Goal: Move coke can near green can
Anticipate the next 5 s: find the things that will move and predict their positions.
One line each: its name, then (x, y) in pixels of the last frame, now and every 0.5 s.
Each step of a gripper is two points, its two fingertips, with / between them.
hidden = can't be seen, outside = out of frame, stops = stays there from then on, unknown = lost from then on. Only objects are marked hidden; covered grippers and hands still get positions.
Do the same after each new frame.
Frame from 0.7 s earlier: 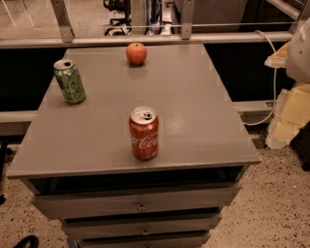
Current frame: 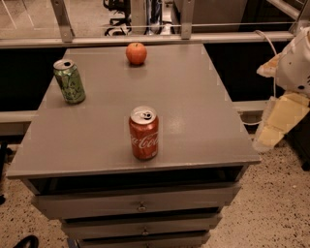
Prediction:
red coke can: (144, 133) (144, 133) (144, 133) (144, 133) (144, 133) (144, 133) (143, 131) (149, 126) (167, 119) (179, 114) (181, 113)
robot gripper: (259, 147)/(259, 71) (235, 147)/(240, 80) (217, 148)/(226, 86) (202, 150)/(212, 90) (184, 153)/(195, 92) (162, 156)/(173, 94) (146, 149)/(156, 103) (143, 138)/(152, 109) (161, 130)/(171, 104) (173, 124)/(183, 100) (174, 124)/(185, 99)

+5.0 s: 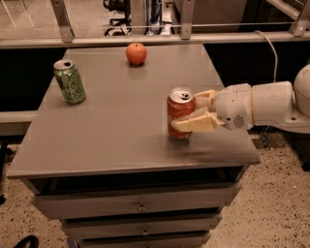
red coke can: (181, 113) (167, 94) (149, 81) (129, 70) (110, 69) (98, 72) (93, 73) (92, 74) stops
robot gripper: (174, 124)/(185, 99) (159, 103)/(170, 81) (142, 89)/(152, 69) (123, 78)/(132, 59) (105, 76)/(114, 58) (93, 79)/(101, 60) (89, 81)/(97, 61) (88, 82)/(95, 62) (87, 83)/(94, 62) (93, 91)/(100, 55) (103, 92)/(112, 51)

